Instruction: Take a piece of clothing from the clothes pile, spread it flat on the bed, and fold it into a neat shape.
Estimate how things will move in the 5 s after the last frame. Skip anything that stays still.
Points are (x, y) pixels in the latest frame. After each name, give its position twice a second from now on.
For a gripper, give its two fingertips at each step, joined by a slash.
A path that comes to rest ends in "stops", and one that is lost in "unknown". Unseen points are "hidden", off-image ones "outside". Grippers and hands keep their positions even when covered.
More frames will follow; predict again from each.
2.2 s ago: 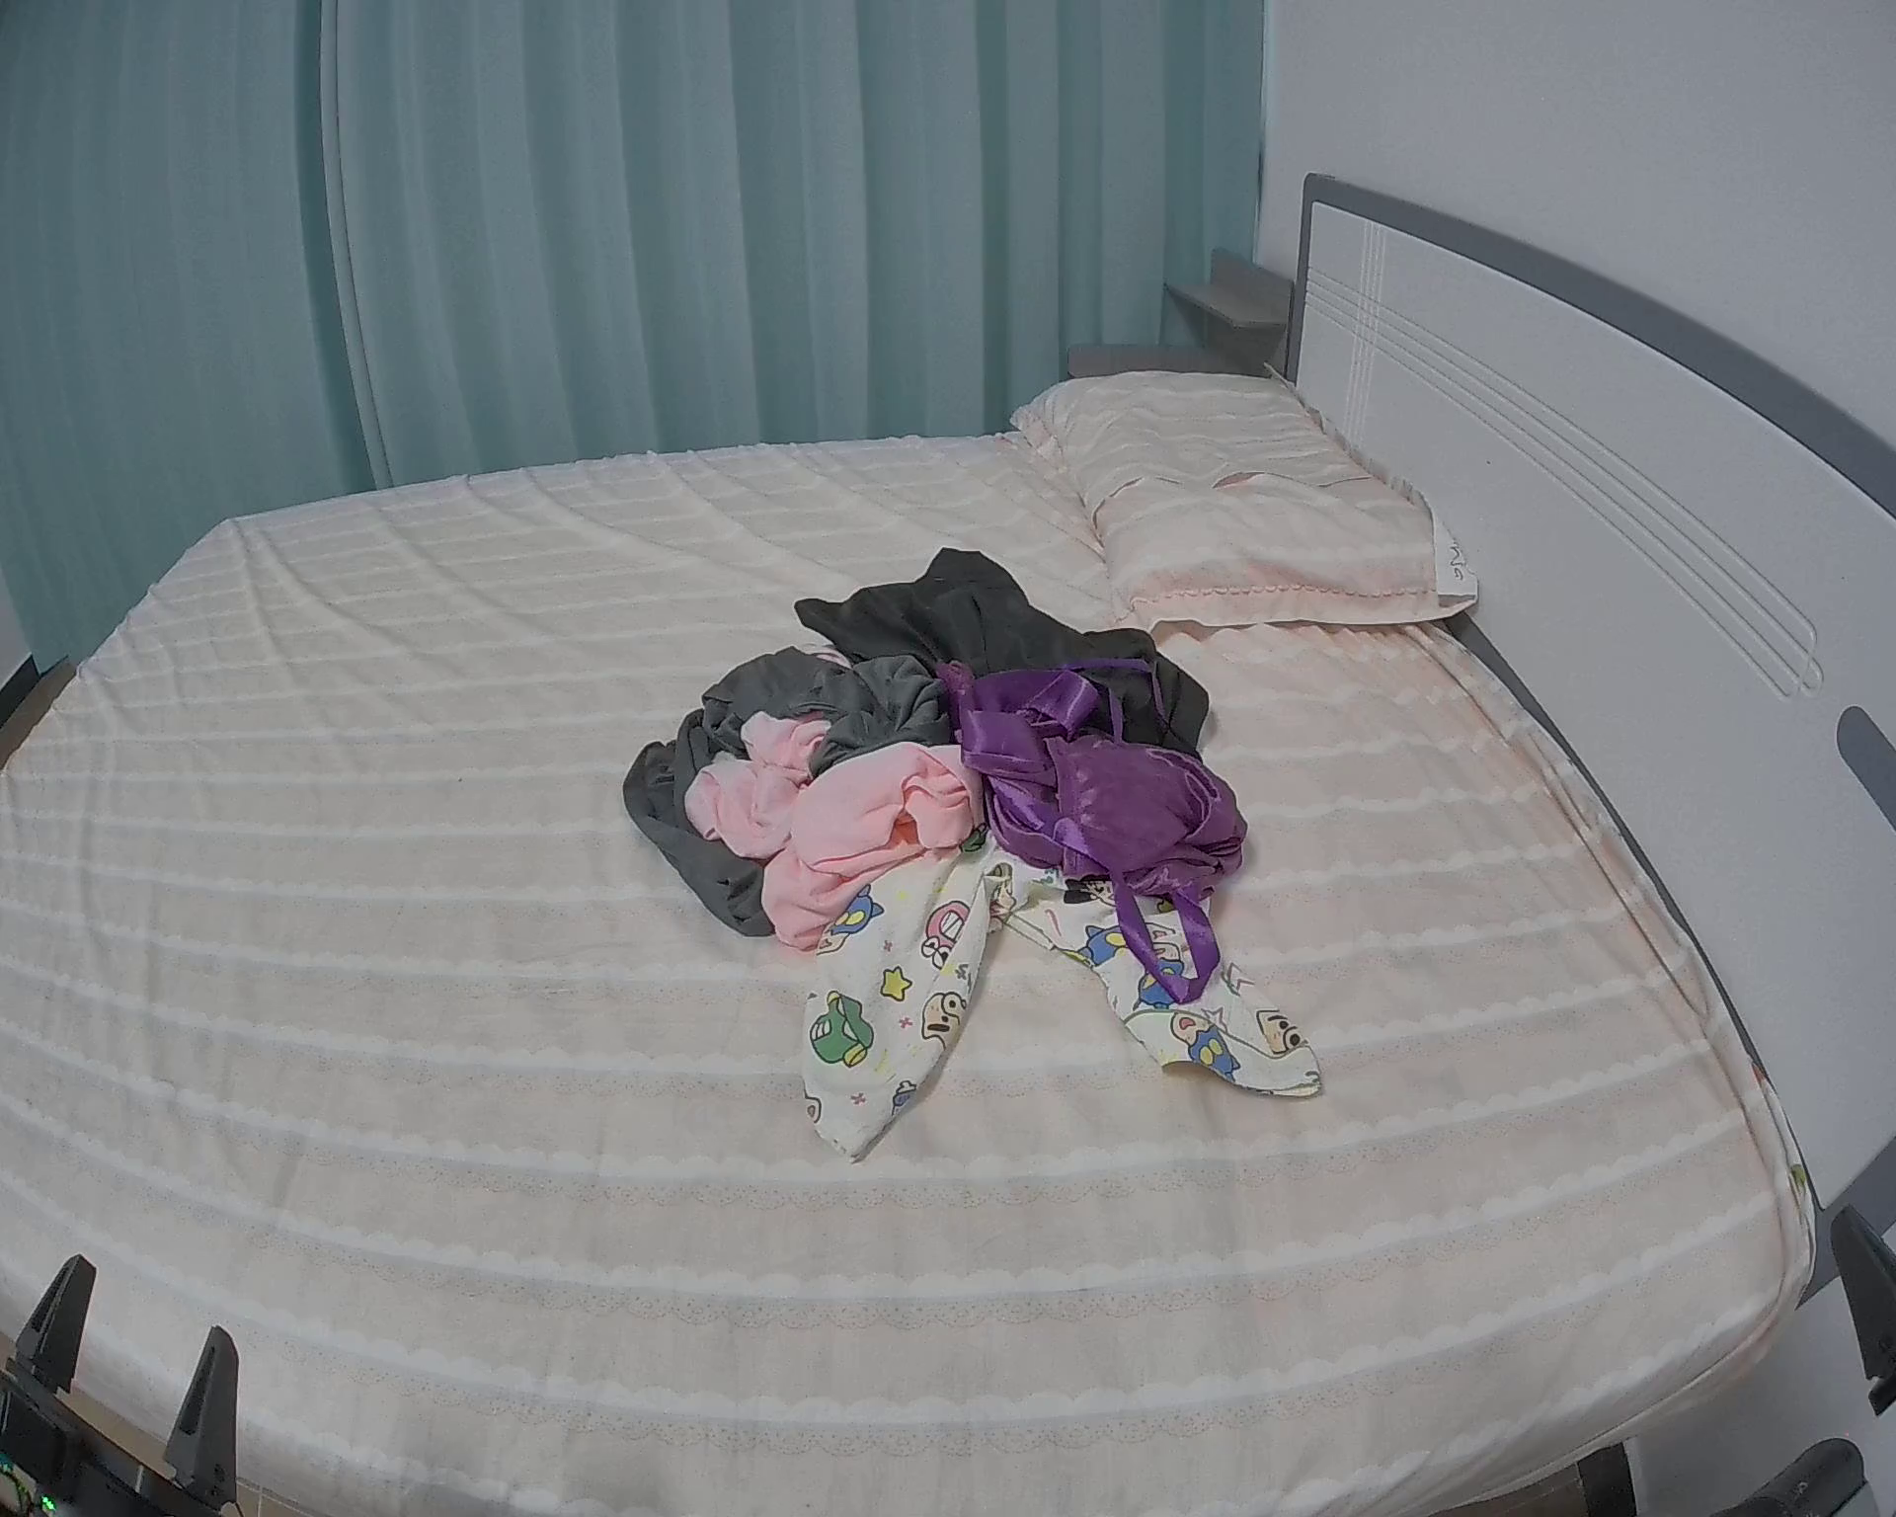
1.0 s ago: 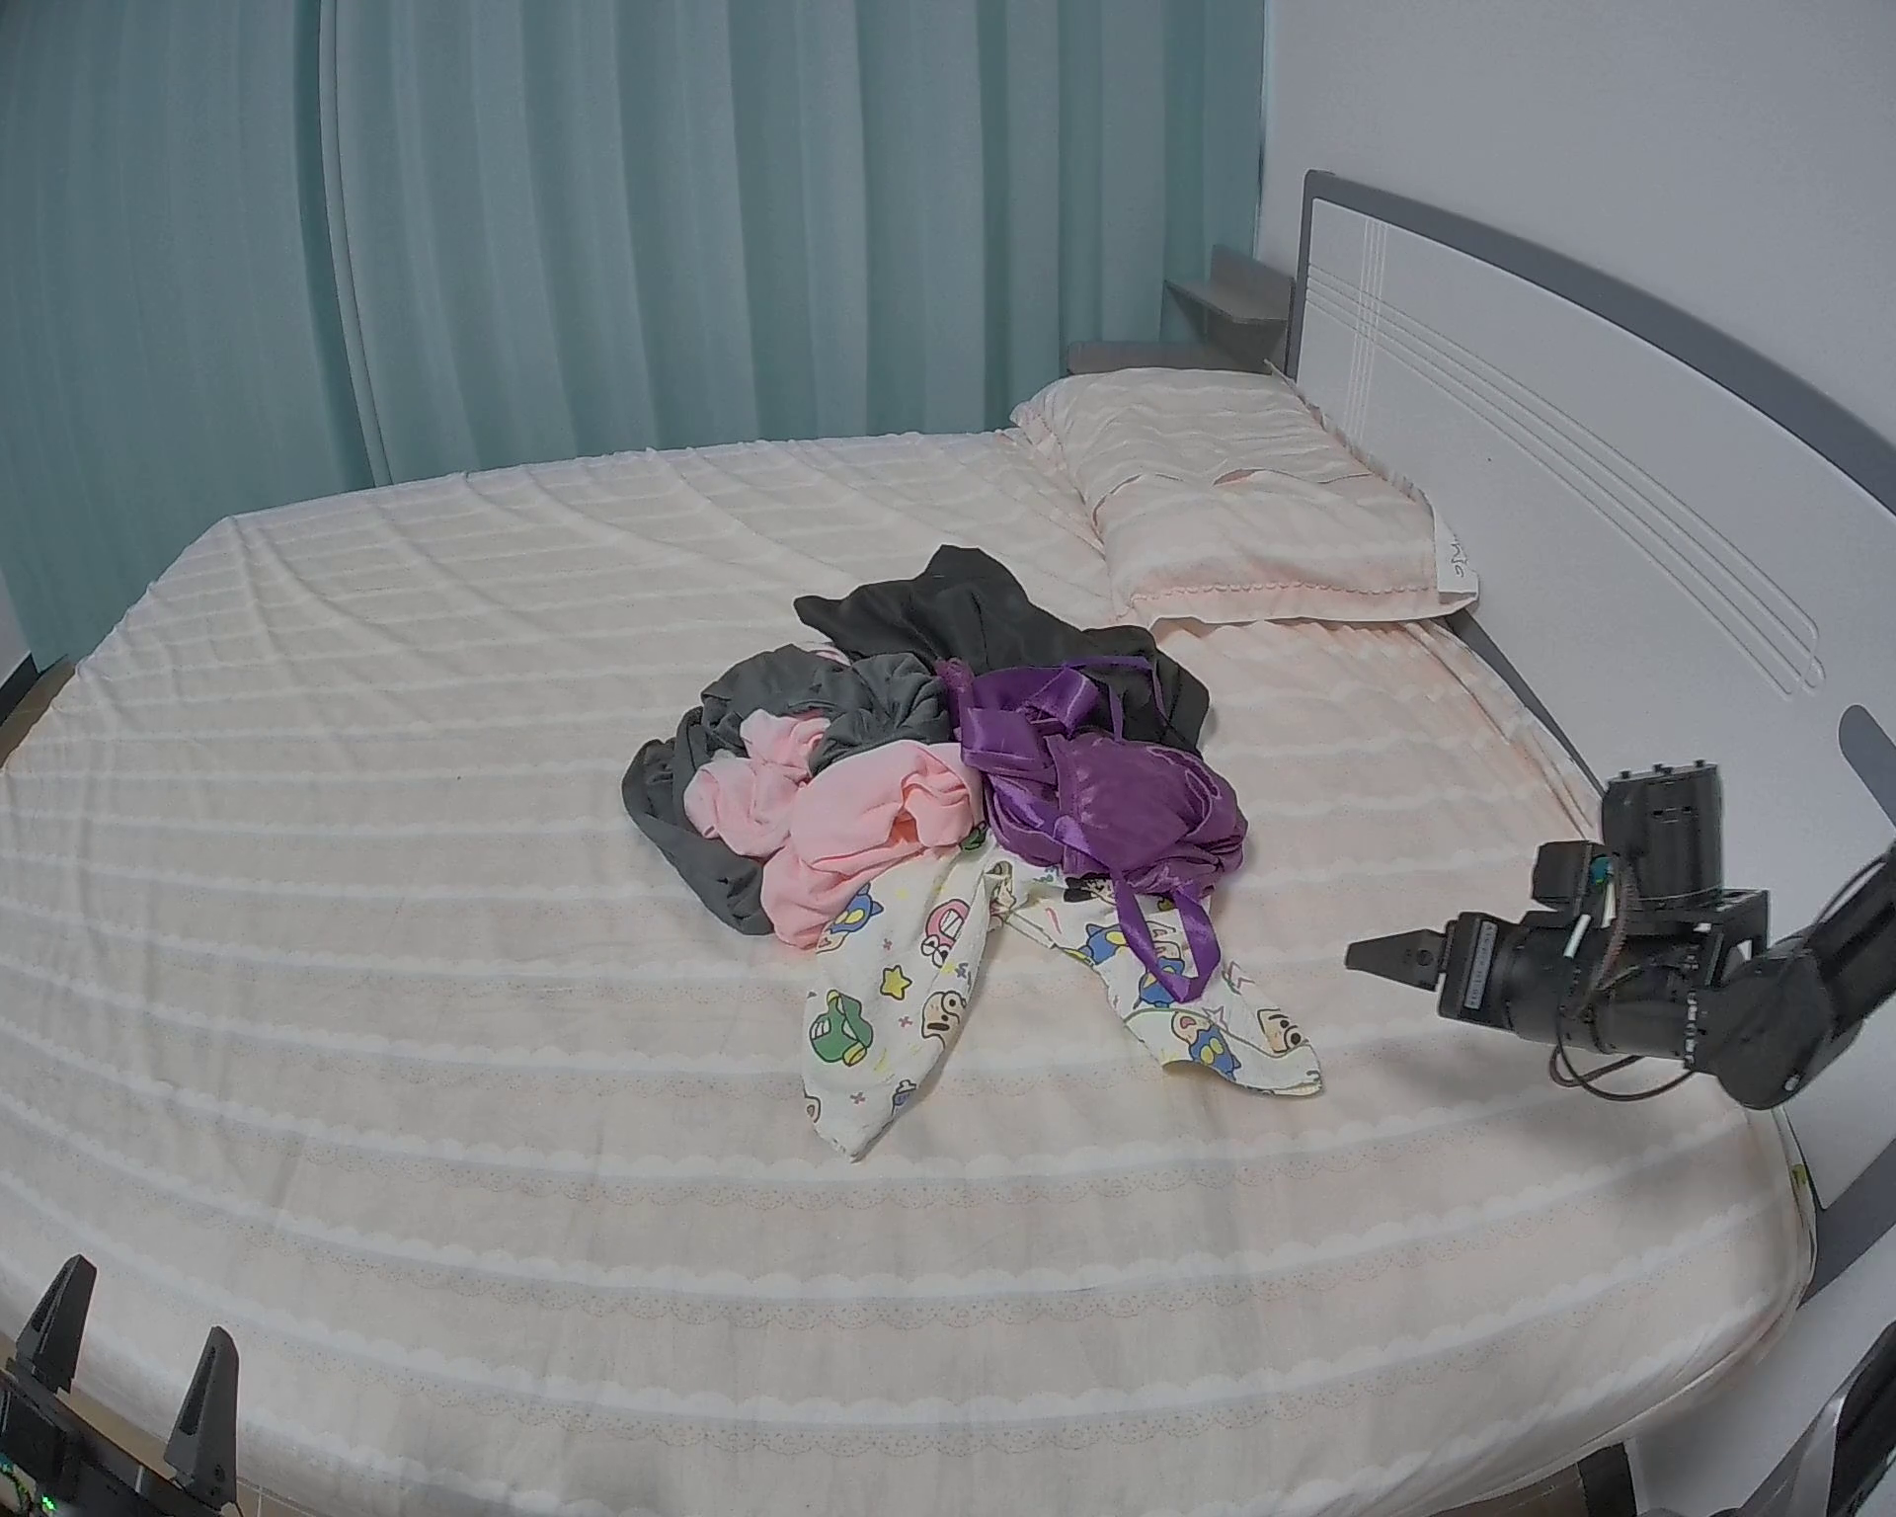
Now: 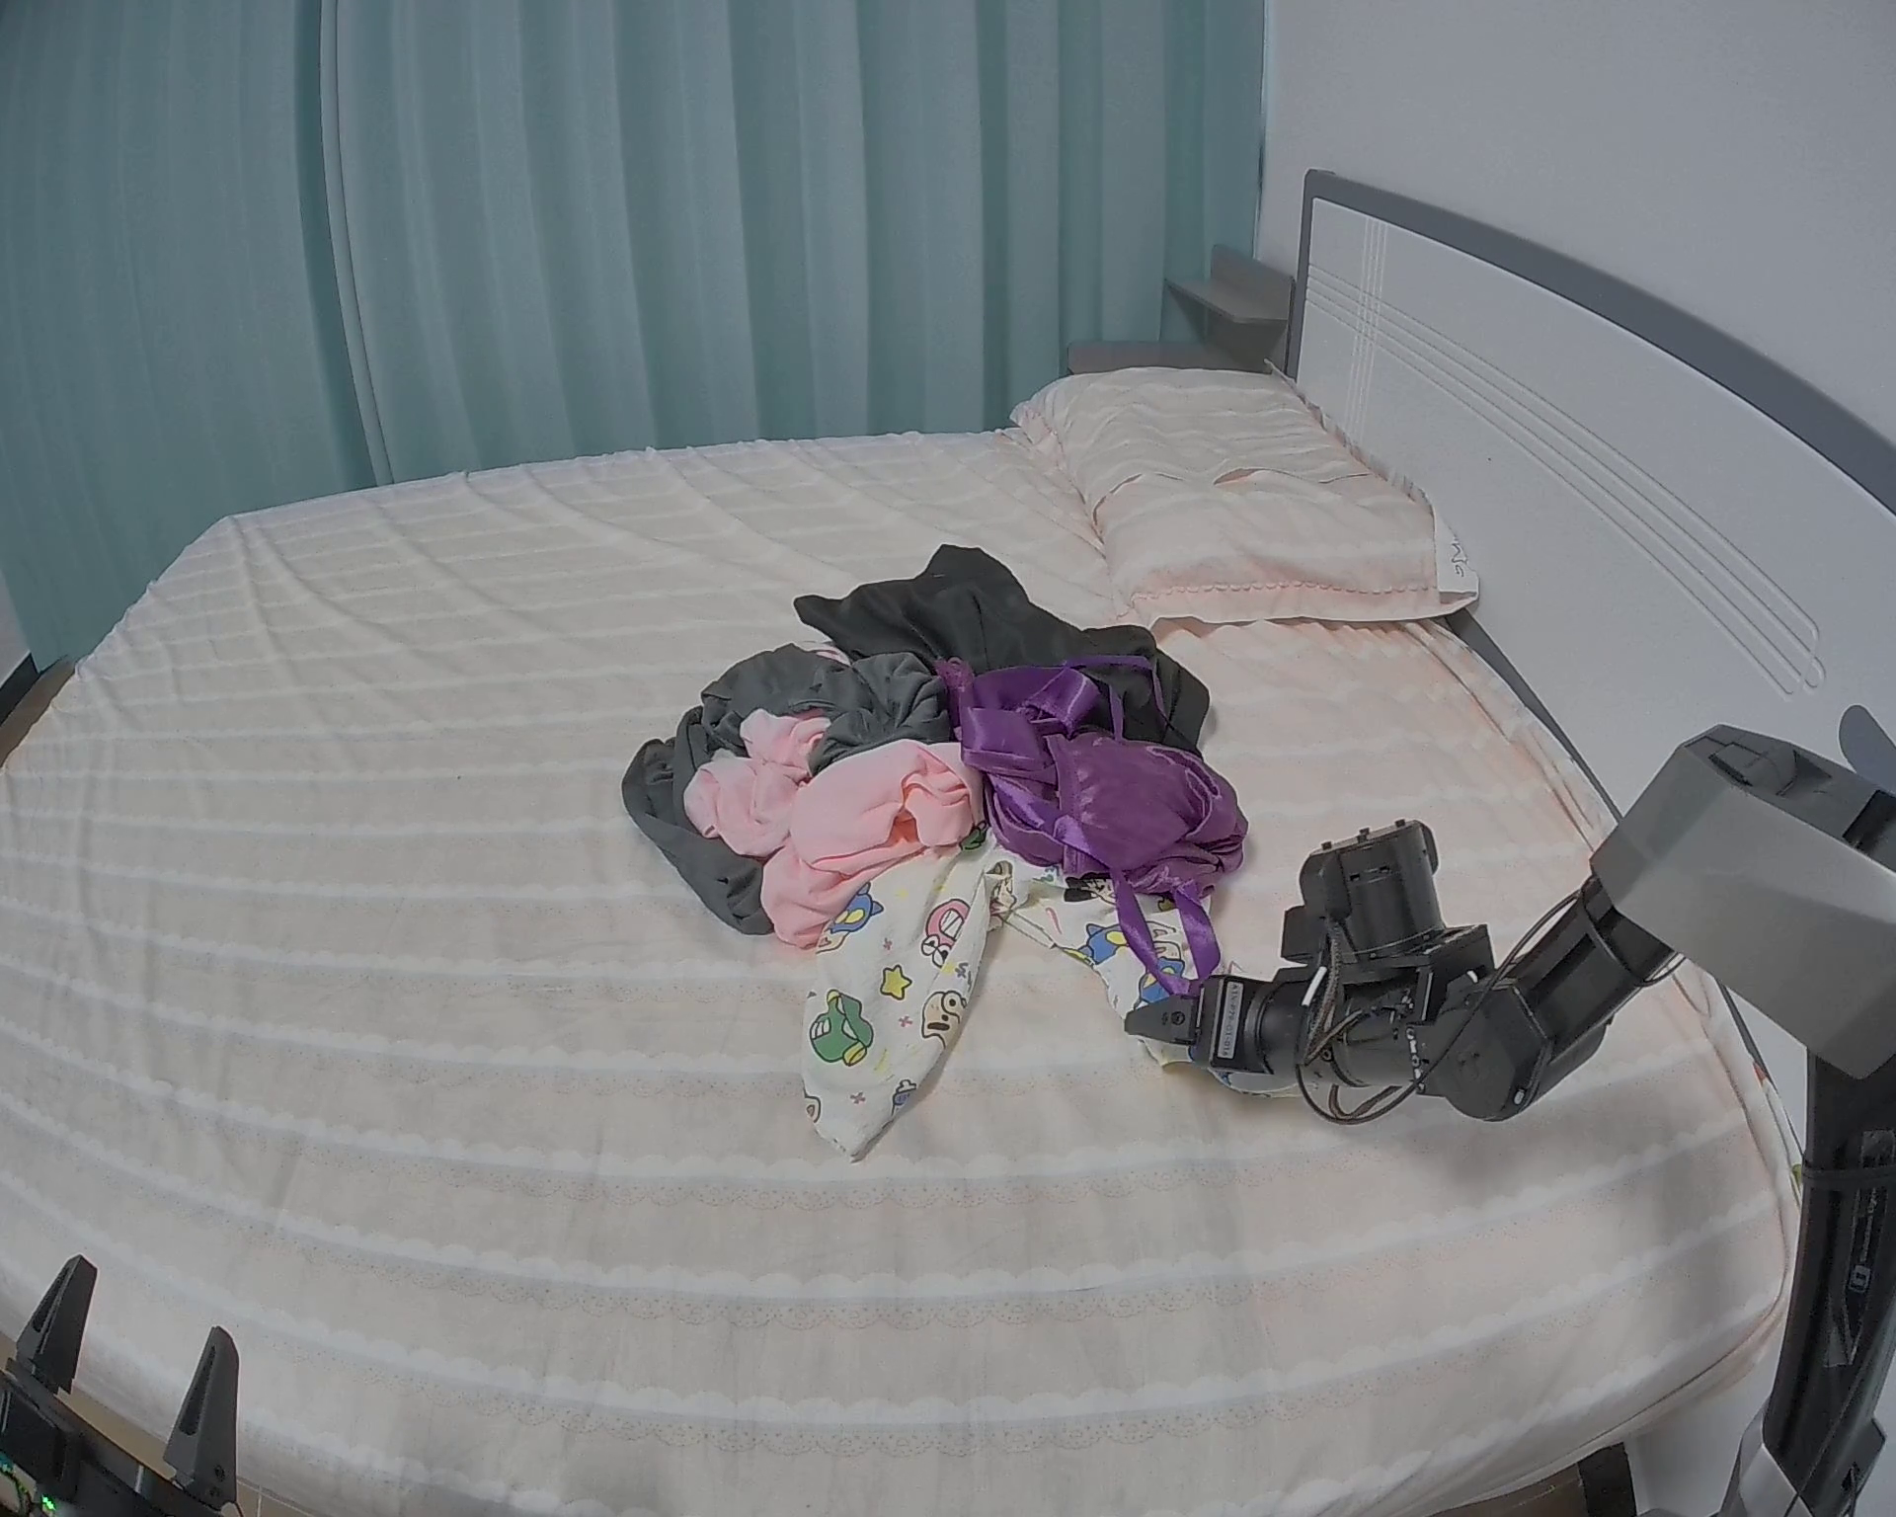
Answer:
cartoon print pajama shirt: (1022, 963) (1022, 963) (1029, 982) (1056, 1025) (1119, 1032) (1149, 1016) (1149, 1025) (1154, 1014) (1164, 989) stops
purple satin garment: (1096, 794) (1096, 794) (1113, 821) (1170, 908) (1239, 930) (1277, 954) (1277, 954) (1282, 955) stops
robot's left gripper: (88, 1263)/(219, 1331) (88, 1263)/(220, 1331) (88, 1263)/(219, 1331) (79, 1254)/(214, 1326) outside/(93, 1081) (421, 1050)/(565, 1159) (697, 1109)/(850, 1188) (759, 1093)/(907, 1151) (795, 1080)/(940, 1134) (858, 1085)/(879, 1090) (779, 958)/(789, 958)
robot's right gripper: (1136, 1019)/(1251, 1037) (1209, 1025)/(1218, 1025) (1236, 1082)/(1244, 1081) (1309, 1181)/(1315, 1179) (1421, 947)/(1424, 948) (1481, 894)/(1483, 896) (1472, 919)/(1474, 922) (1470, 857)/(1472, 860) (1472, 810)/(1473, 813) (1469, 814)/(1471, 817) (1445, 805)/(1449, 808)

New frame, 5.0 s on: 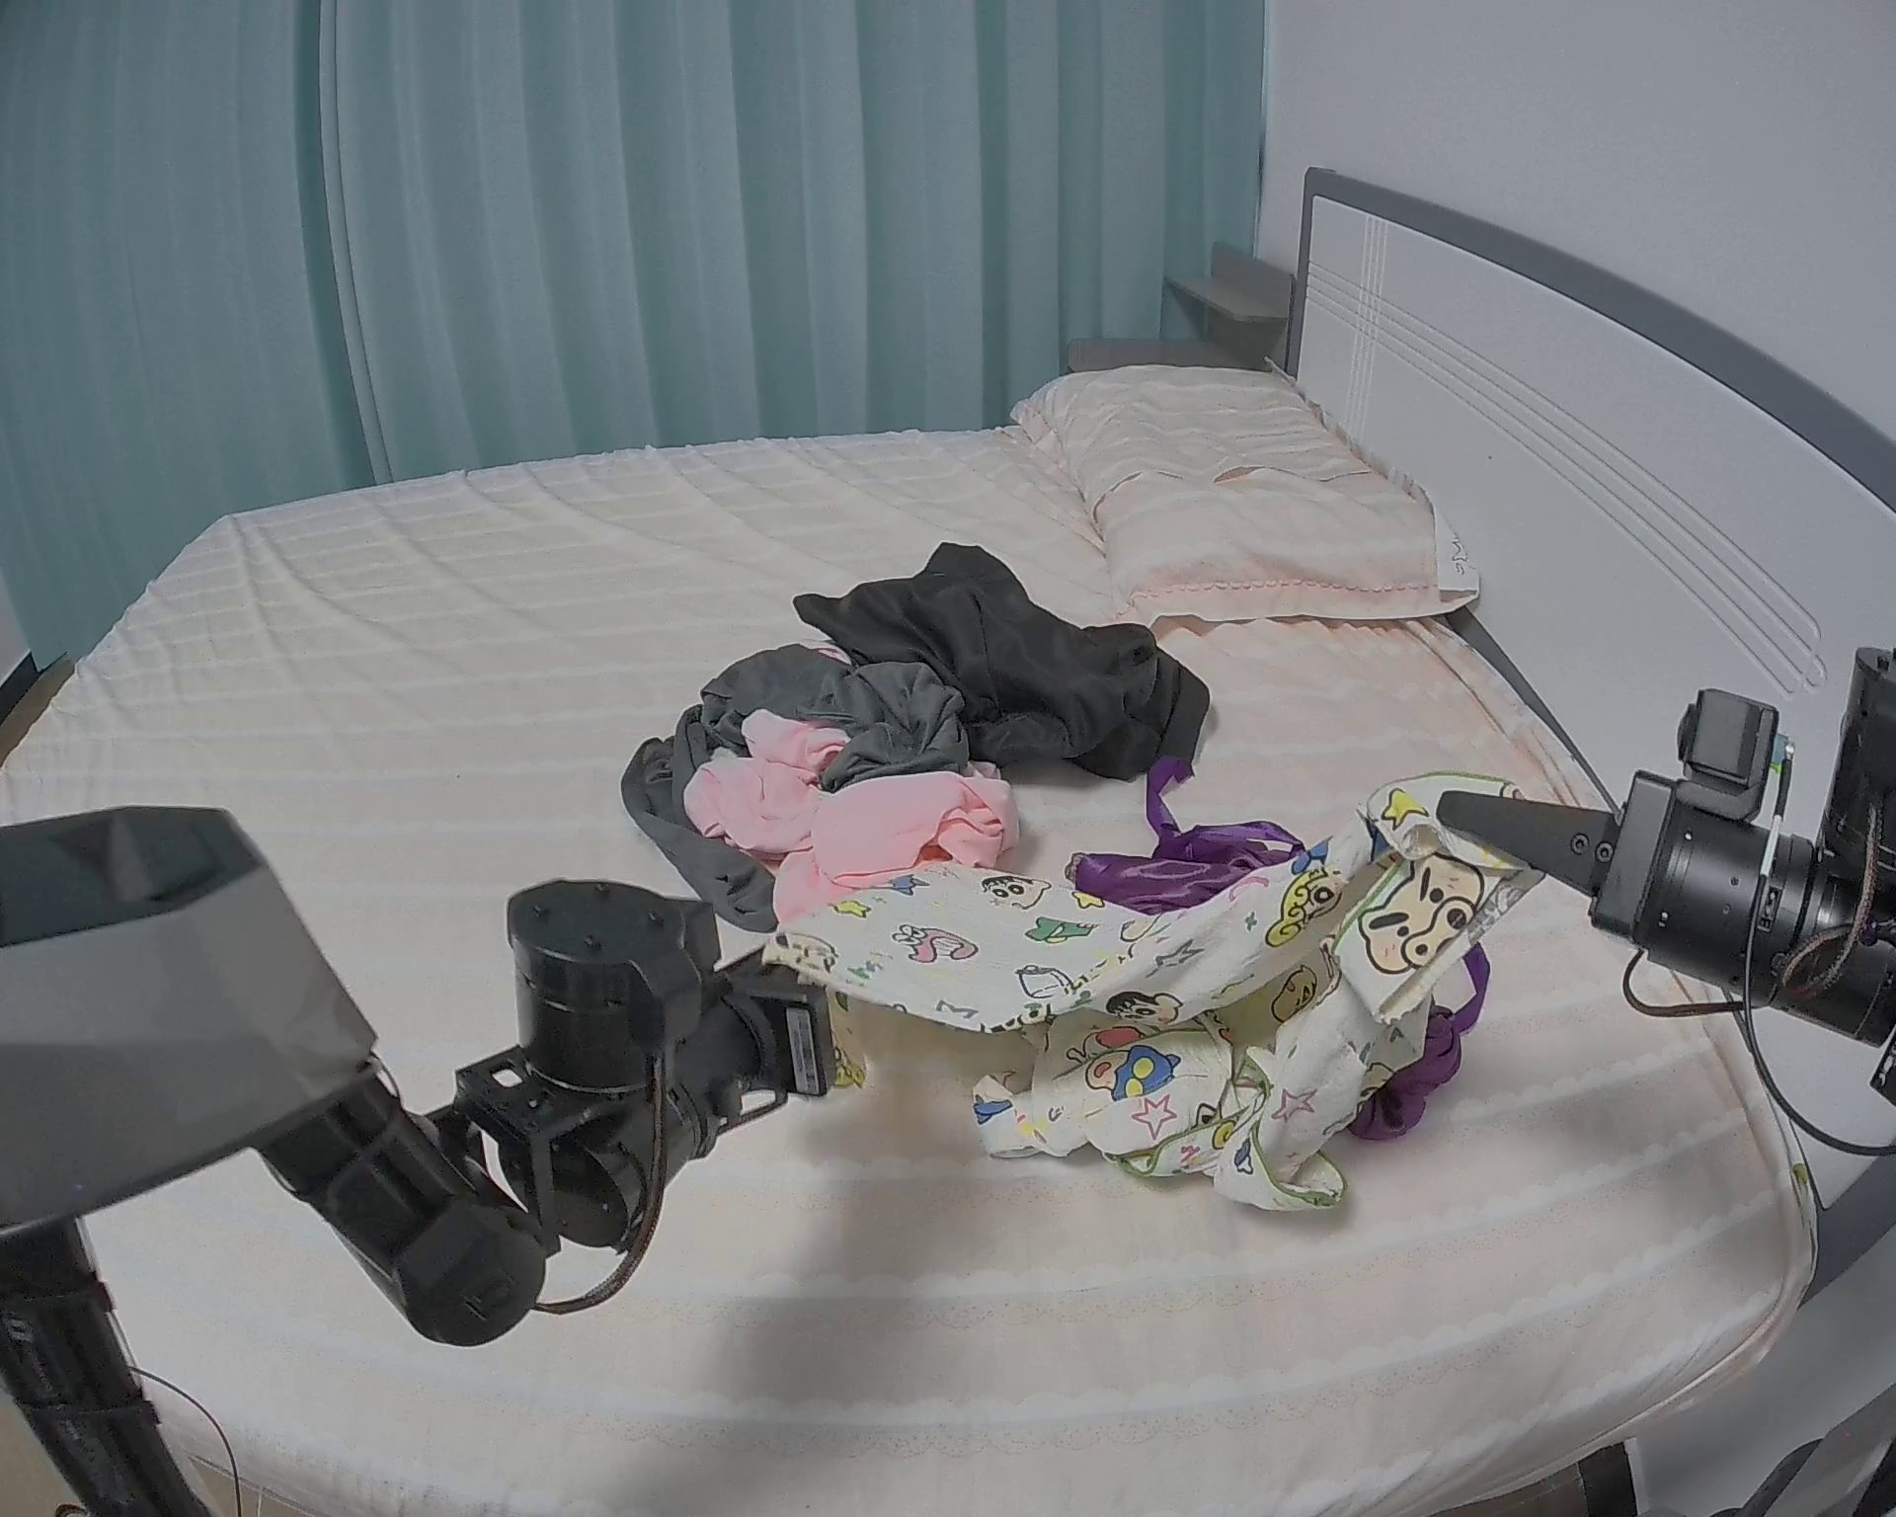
cartoon print pajama shirt: (1155, 998) (1098, 1000) (1052, 1005) (1052, 1021) (1046, 1019) (1039, 1010) (1044, 1006) (1055, 1004) (1096, 1024) (1126, 1034) (1132, 1043)
purple satin garment: (1295, 957) (1295, 957) (1292, 952) (1277, 926) (1257, 880) (1245, 855) (1300, 857) (1392, 862) (1488, 862) (1564, 862) (1606, 865)
pink garment: (853, 830) (853, 826) (854, 821) (855, 806) (858, 773) (857, 754) (910, 751) (998, 750) (1108, 749) (1215, 747) (1286, 750)
robot's left gripper: (779, 958)/(789, 958) (646, 606)/(658, 603) (646, 847)/(657, 844) (658, 903)/(669, 900) (661, 924)/(673, 922) (648, 916)/(659, 913) (625, 898)/(636, 895) (609, 887)/(620, 883) stops
robot's right gripper: (1445, 805)/(1449, 808) (1467, 540)/(1470, 545) (1360, 823)/(1363, 826) (1332, 881)/(1336, 883) (1336, 878)/(1340, 879) (1343, 871)/(1347, 873) (1344, 863)/(1348, 865) (1348, 840)/(1351, 842) (1352, 829)/(1355, 832) (1369, 799)/(1372, 802) (1394, 793)/(1397, 796)

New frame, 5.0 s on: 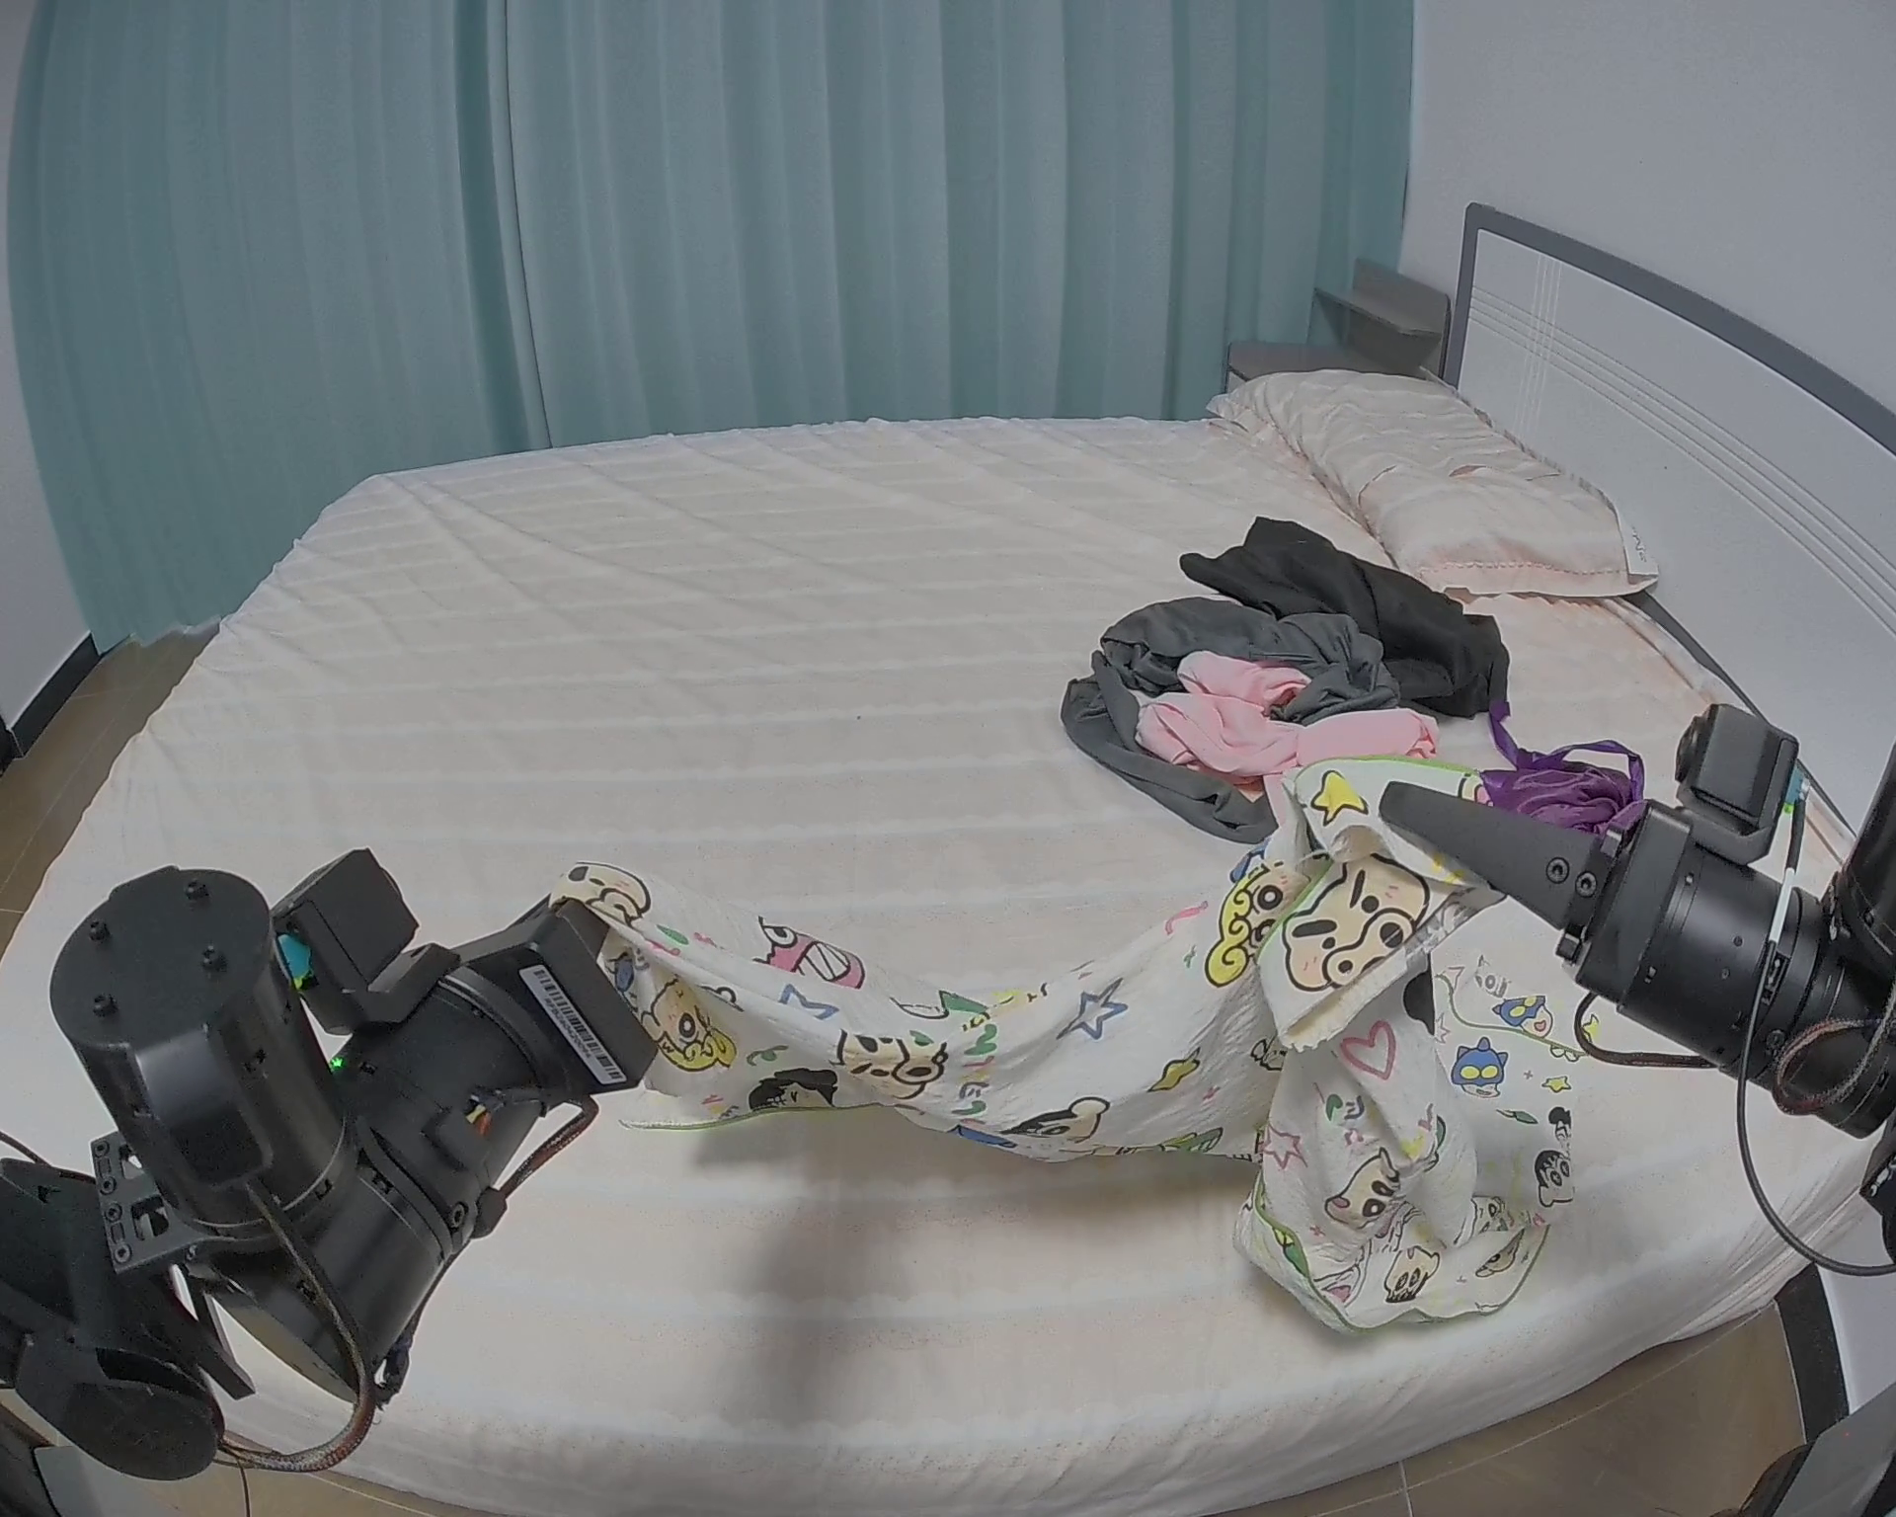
cartoon print pajama shirt: (1132, 1043) (1111, 1025) (1102, 995) (1061, 844) (992, 776) (977, 843) (968, 959) (963, 1056) (963, 1089) (963, 1121) (959, 1140)
purple satin garment: (1606, 865) (1585, 815) (1535, 735) hidden (1544, 735) (1562, 757) (1596, 818) (1615, 864) (1624, 874) (1633, 885) (1638, 892)
pink garment: (1286, 750) (1277, 714) (1250, 658) hidden hidden hidden hidden (1293, 761) (1297, 773) (1301, 786) (1303, 794)
robot's left gripper: (594, 885)/(605, 881) (591, 897)/(601, 893) (498, 843)/(507, 838) (318, 571)/(327, 564) (317, 481)/(327, 474) (442, 552)/(453, 546) (540, 608)/(549, 604) (609, 750)/(617, 747) (633, 814)/(641, 812) (591, 827)/(686, 788) (495, 794)/(618, 754)
robot's right gripper: (1394, 793)/(1397, 796) (1450, 800)/(1451, 803) (1662, 762)/(1656, 763) (1845, 327)/(1837, 335) (1584, 223)/(1584, 232) (1455, 370)/(1459, 377) (1391, 479)/(1395, 484) (1325, 649)/(1331, 654) (1292, 737)/(1298, 741) (1245, 731)/(1287, 771) (1256, 713)/(1335, 788)

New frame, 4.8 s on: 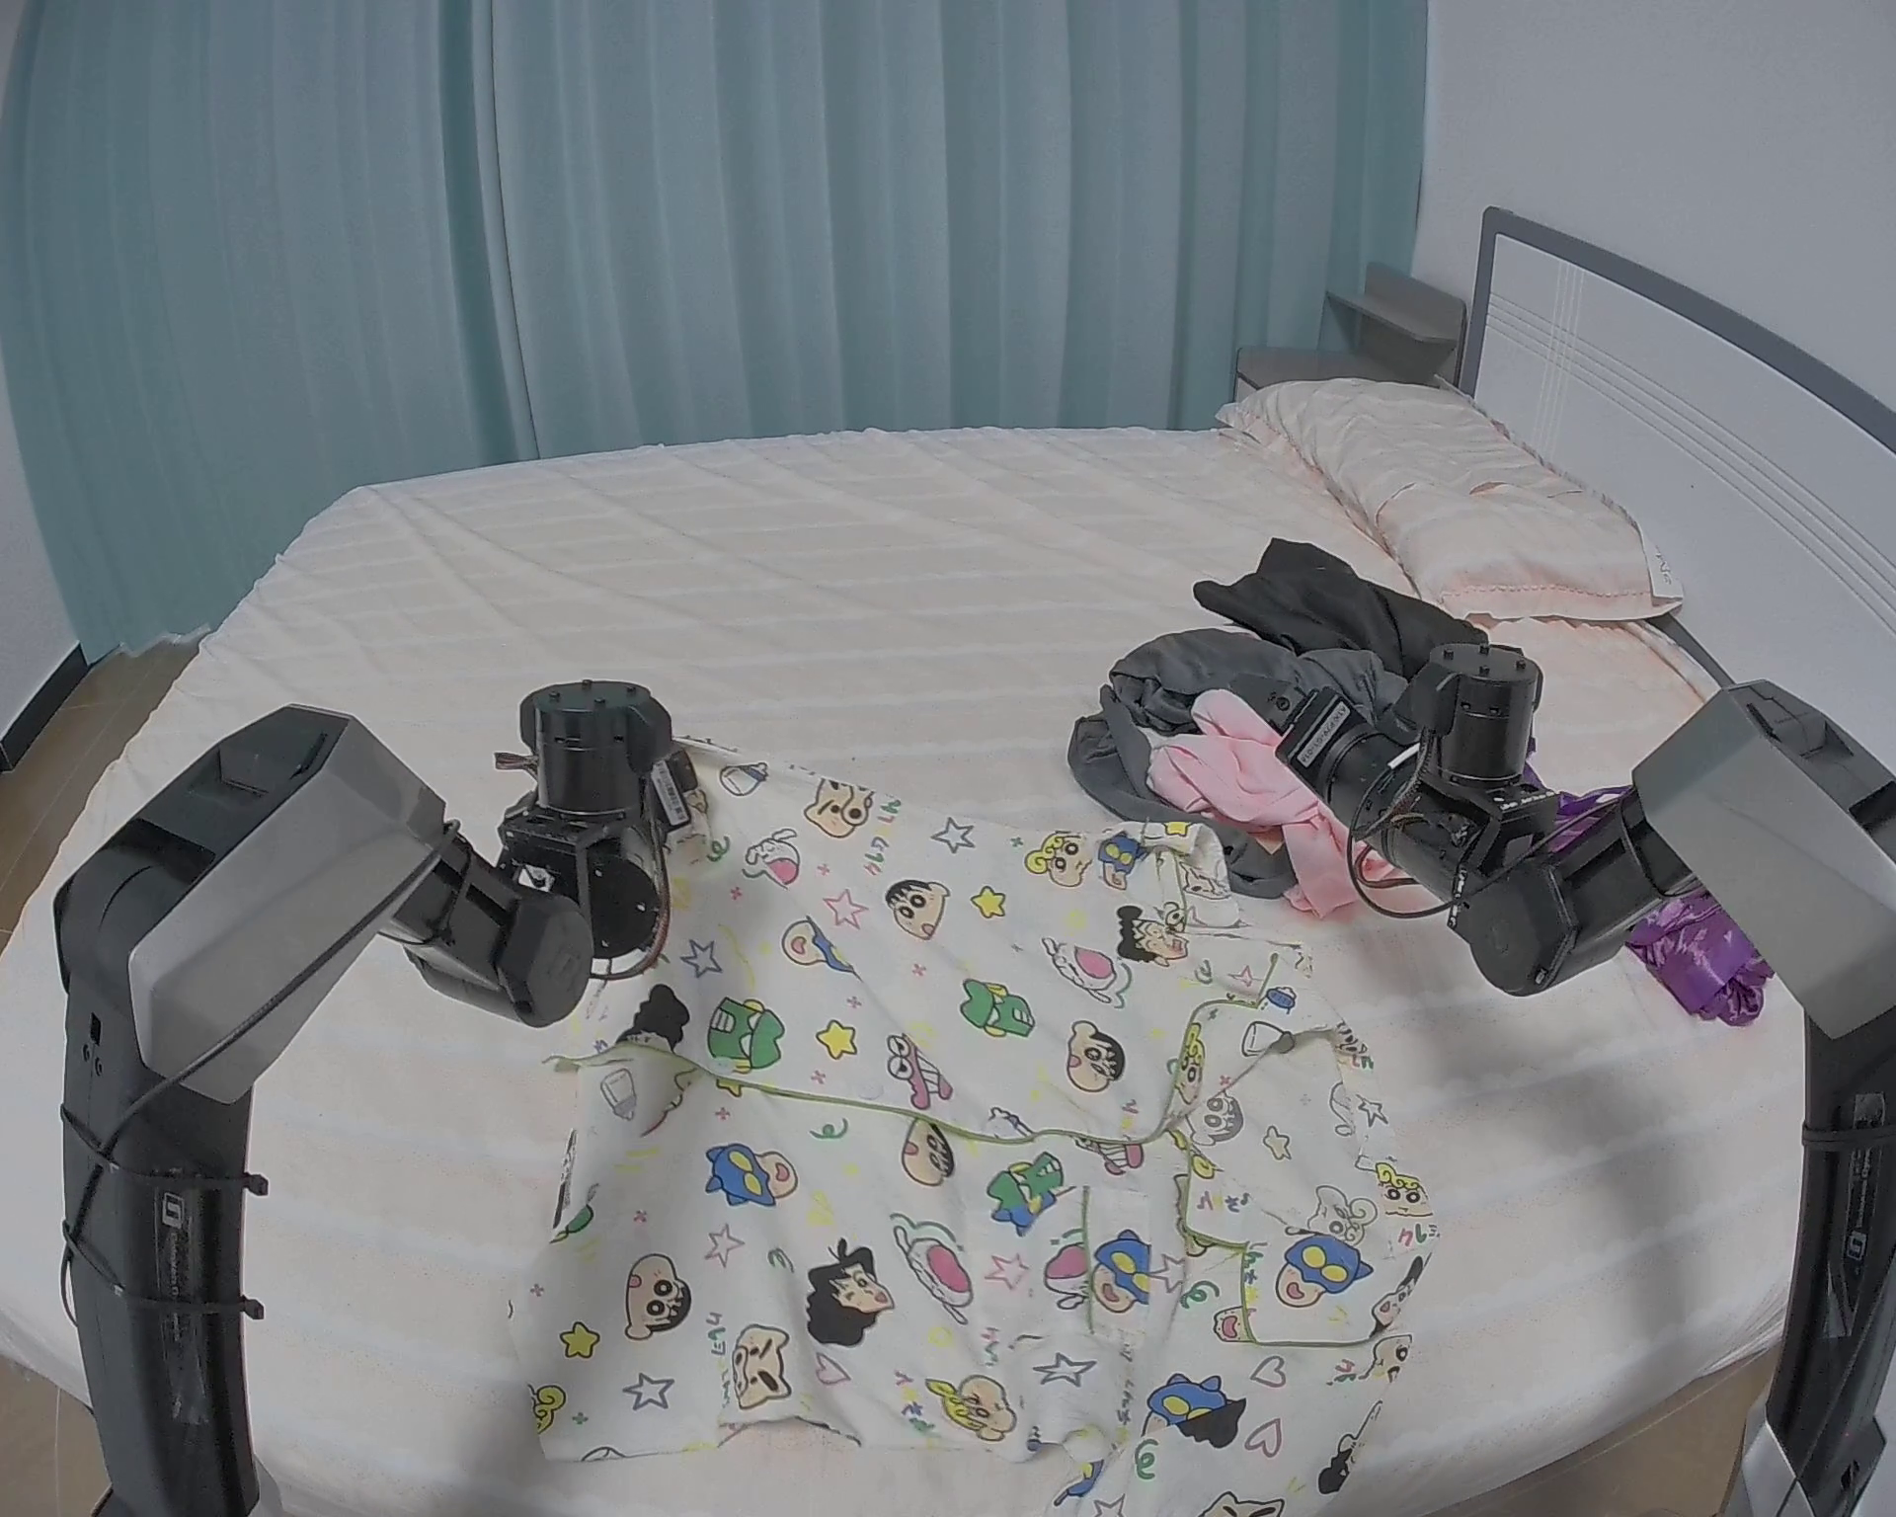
cartoon print pajama shirt: (963, 1141) (952, 1139) (946, 1134) (947, 1138) (950, 1149) (953, 1159) (959, 1161) (984, 1155) (1025, 1144) stops
robot's left gripper: (532, 804)/(653, 751) (492, 806)/(616, 777) (514, 786)/(637, 743) (534, 807)/(641, 729) (514, 856)/(619, 773) (474, 944)/(588, 864) (482, 1067)/(605, 984) (446, 1203)/(572, 1126) (462, 1271)/(589, 1195) (479, 1333)/(607, 1264) (530, 1378)/(652, 1295)
robot's right gripper: (1244, 686)/(1322, 764) (1294, 816)/(1376, 884) (1369, 965)/(1446, 1017) (1388, 1039)/(1464, 1084) (1386, 1071)/(1462, 1114) (1344, 1094)/(1419, 1131) (1367, 1134)/(1371, 1136) (1485, 1033)/(1488, 1036) (1516, 976)/(1520, 980) (1509, 968)/(1563, 1025) (1502, 1101)/(1557, 1166)

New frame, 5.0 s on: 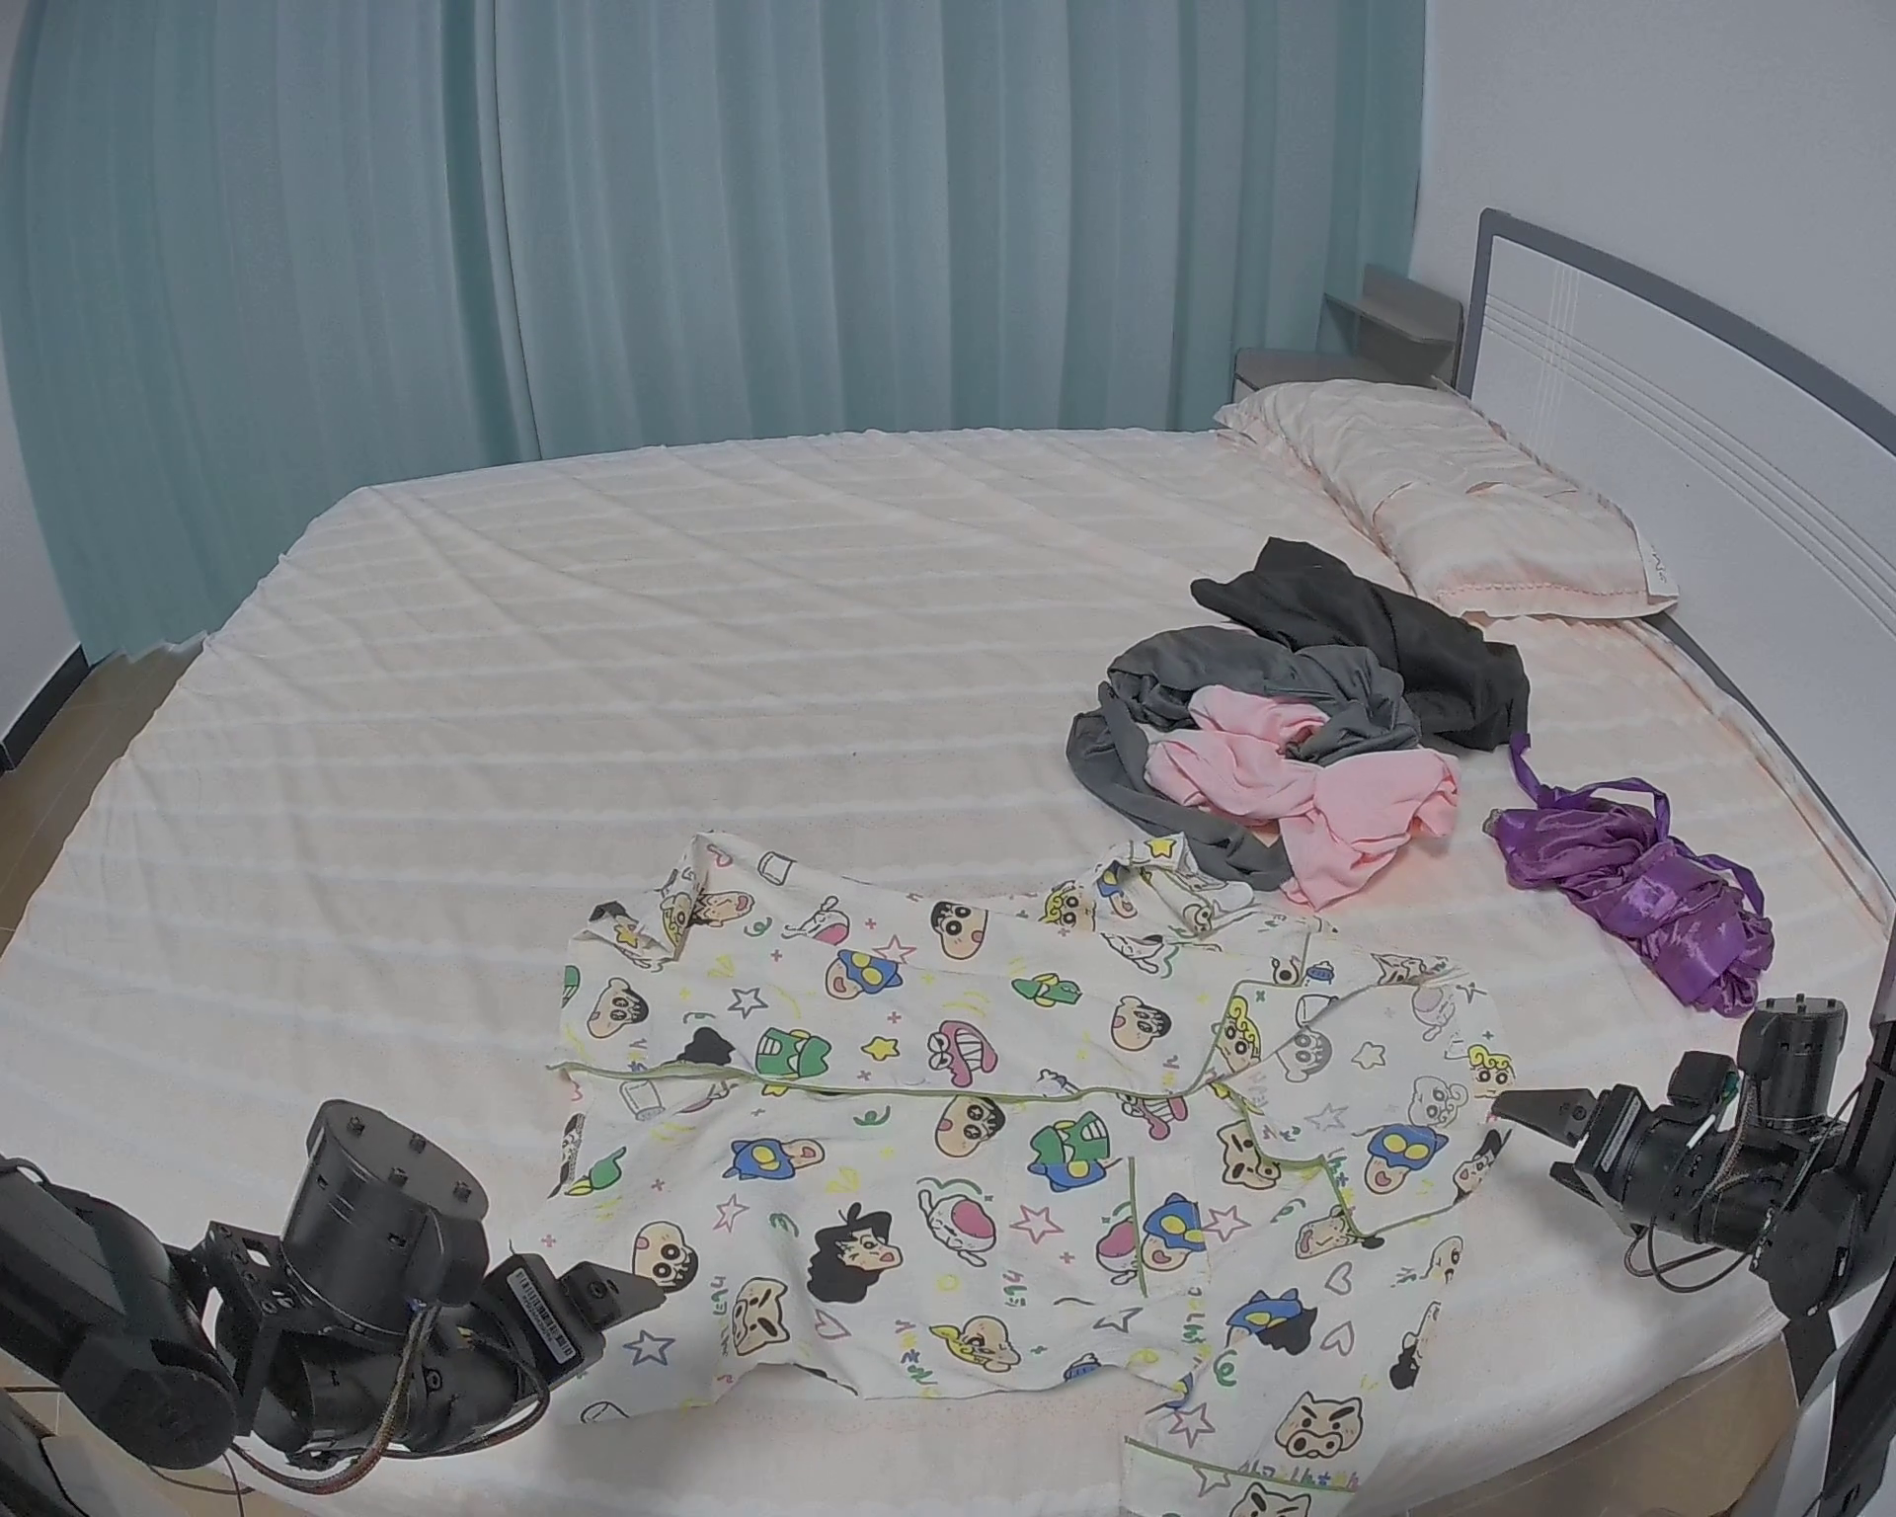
cartoon print pajama shirt: (1016, 1141) (1014, 1084) (1013, 1061) (1010, 1063) stops
purple satin garment: (1638, 886) (1619, 850) (1612, 836) stops
pink garment: (1300, 788) (1290, 752) stops
robot's left gripper: (530, 1378)/(652, 1295) (549, 1397)/(671, 1315) (562, 1329)/(660, 1235) (560, 1276)/(566, 1270) (526, 1268)/(532, 1262) (516, 1269)/(522, 1263) stops
robot's right gripper: (1502, 1101)/(1557, 1166) (1476, 1128)/(1532, 1203) (1427, 1166)/(1493, 1235) (1379, 1234)/(1457, 1291) (1320, 1253)/(1411, 1293) (1370, 1201)/(1381, 1207) (1387, 1079)/(1406, 1092) (1409, 1138)/(1486, 1175) (1342, 1244)/(1432, 1256) (1360, 1272)/(1398, 1275) (1413, 1311)/(1419, 1311)

